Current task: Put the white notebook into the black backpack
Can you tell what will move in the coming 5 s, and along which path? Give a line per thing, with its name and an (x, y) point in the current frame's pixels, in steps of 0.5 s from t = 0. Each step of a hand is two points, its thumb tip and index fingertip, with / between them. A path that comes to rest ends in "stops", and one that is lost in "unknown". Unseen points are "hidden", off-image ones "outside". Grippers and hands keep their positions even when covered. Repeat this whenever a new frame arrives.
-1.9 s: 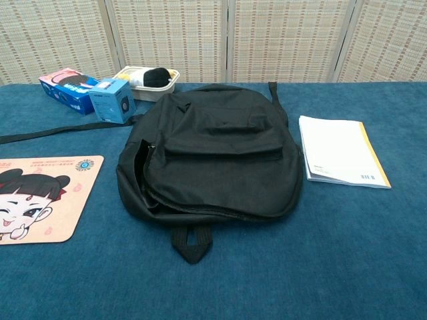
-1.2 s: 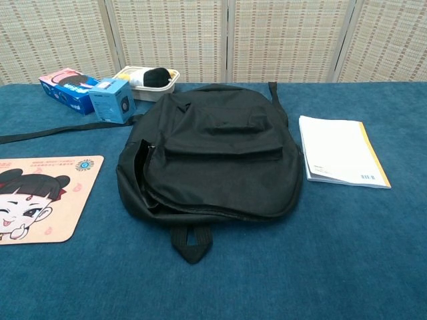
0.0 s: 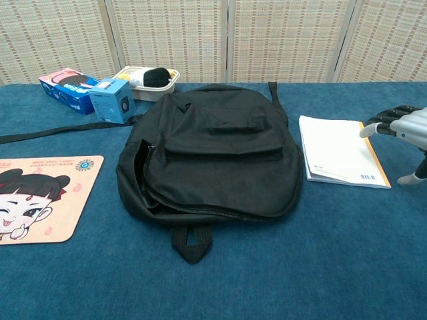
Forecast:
white notebook: (341, 151) (339, 151) (332, 147) (324, 143) (316, 135) (309, 129) (309, 128) (312, 125) (333, 118) (378, 71) (406, 50)
right robot hand: (399, 181)/(362, 135) (387, 183)/(343, 140) (376, 180)/(333, 138) (364, 172)/(328, 137) (351, 152)/(328, 133) (335, 134)/(320, 123) (331, 139)/(322, 129) (330, 138)/(330, 131) (349, 115)/(350, 108) (401, 64)/(404, 53) outside

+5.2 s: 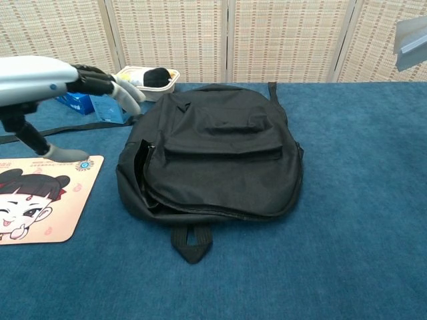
white notebook: (418, 41) (419, 46) (419, 49) (418, 52) (420, 52) (418, 52) (414, 50) (393, 32) (353, 25) (307, 31) (257, 81)
black backpack: (211, 157) (211, 157) (211, 157) (211, 157) (211, 157) (211, 157) (210, 156) (209, 149) (209, 141) (208, 137) (207, 134)
left robot hand: (87, 156)/(137, 113) (133, 183)/(176, 148) (159, 192)/(195, 160) (156, 198)/(187, 170) (163, 193)/(178, 175) (175, 178)/(179, 165) (181, 140)/(178, 131) (176, 100)/(170, 90) (173, 83)/(166, 72) (172, 76)/(165, 66) (168, 72)/(160, 63)

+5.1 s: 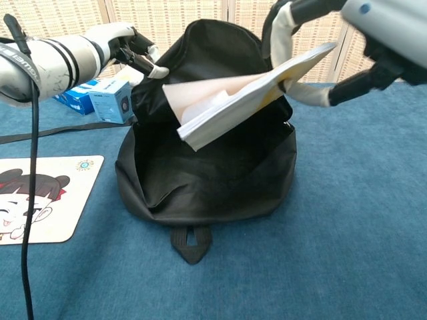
white notebook: (248, 92) (216, 119) (214, 143) (215, 155) (209, 156) (204, 155) (204, 156) (205, 159) (205, 160) (205, 160) hidden
black backpack: (207, 133) (205, 131) (204, 130) (203, 130) (203, 131) (202, 130) (202, 129) (203, 131) (204, 143) (206, 153) (209, 157)
left robot hand: (167, 71)/(159, 63) (163, 69)/(156, 61) (159, 70)/(152, 61) (156, 71)/(149, 61) (154, 71)/(146, 61) (151, 68)/(144, 59) (150, 69)/(143, 59) (152, 75)/(145, 65) (150, 84)/(147, 59) (128, 101)/(136, 51) (73, 107)/(83, 44)
right robot hand: (283, 85)/(282, 69) (248, 111)/(246, 97) (242, 138)/(240, 127) (243, 156)/(240, 144) (238, 162)/(234, 149) (233, 167)/(228, 151) (242, 167)/(228, 138) (283, 155)/(257, 112) (350, 134)/(319, 82) (395, 117)/(366, 61) (415, 111)/(387, 57)

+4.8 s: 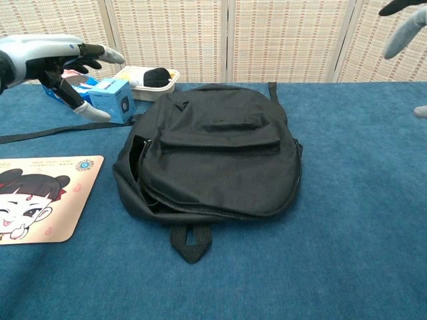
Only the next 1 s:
left robot hand: (109, 118)/(123, 61) (20, 91)/(24, 17) outside

